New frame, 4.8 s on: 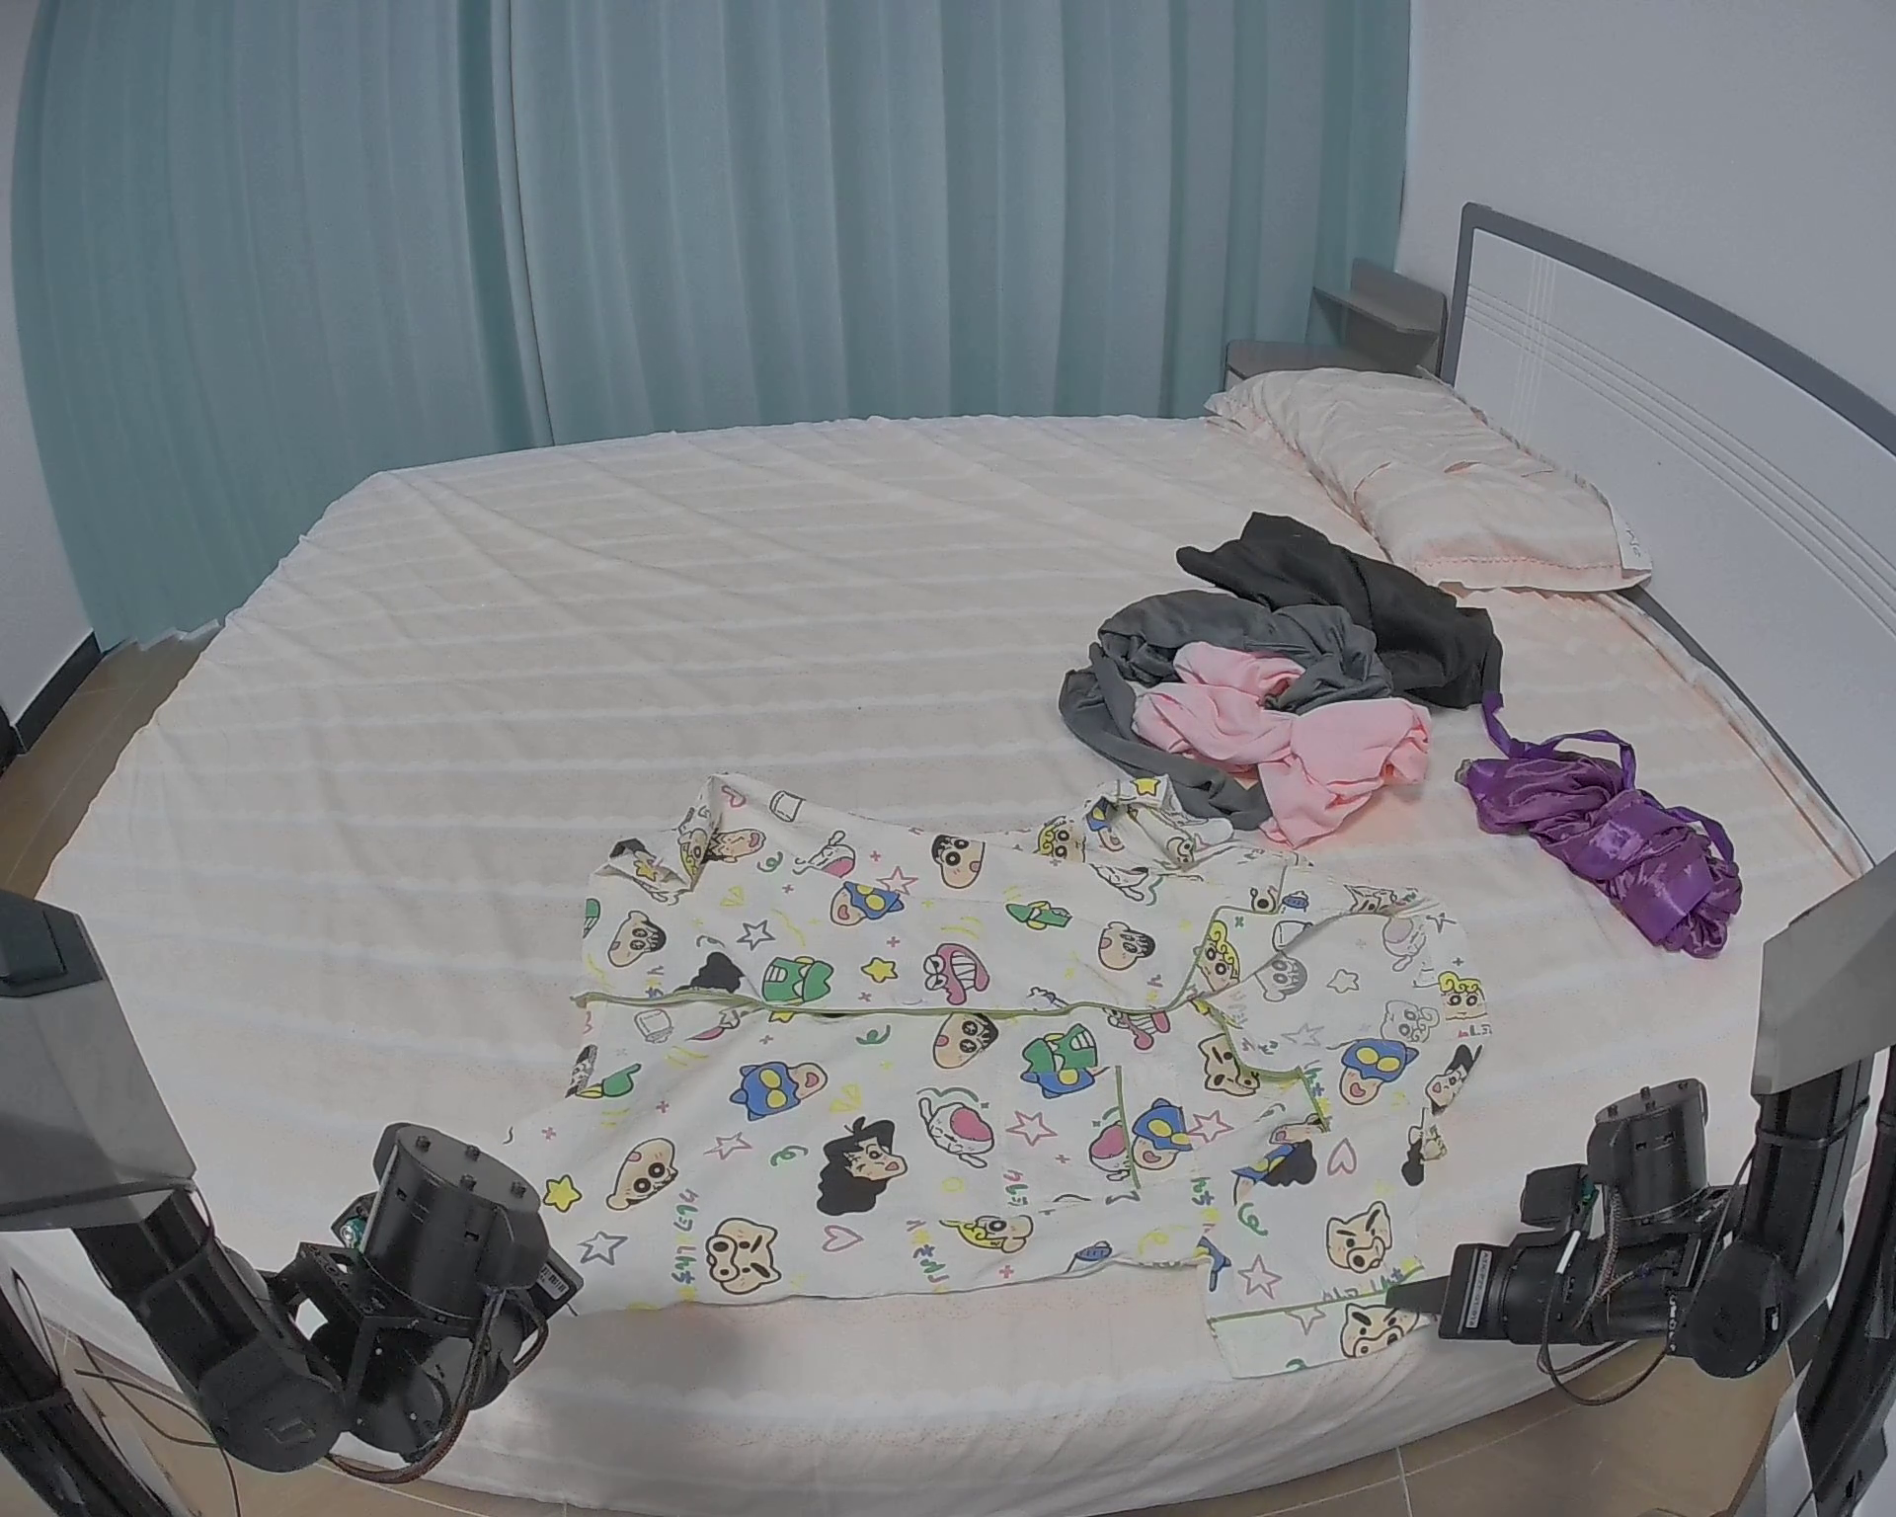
cartoon print pajama shirt: (1004, 1064) (998, 1093) (990, 1114) (990, 1119) (990, 1132) (990, 1163) (990, 1216) stops
purple satin garment: (1612, 836) (1612, 836) (1612, 836) (1612, 836) (1615, 843) (1624, 862) (1642, 892) stops
pink garment: (1286, 738) (1286, 738) (1286, 738) (1286, 738) (1289, 745) (1295, 764) (1304, 796) stops
robot's left gripper: (521, 1272)/(528, 1267) (504, 1345)/(511, 1341) (517, 1412)/(527, 1408) (443, 1411)/(573, 1356) (416, 1252)/(537, 1171) (433, 1205)/(551, 1112) (454, 1199)/(574, 1105) (597, 1072)/(706, 958) (685, 1029)/(763, 912) (607, 984)/(690, 882) (559, 832)/(643, 737)
robot's right gripper: (1392, 1292)/(1397, 1293) (1445, 1330)/(1451, 1330) (1463, 1360)/(1469, 1360) (1434, 1346)/(1533, 1336) (1474, 1205)/(1558, 1231) (1464, 1172)/(1548, 1200) (1464, 1169)/(1545, 1204) (1461, 1172)/(1543, 1208) (1457, 1173)/(1538, 1209) stops

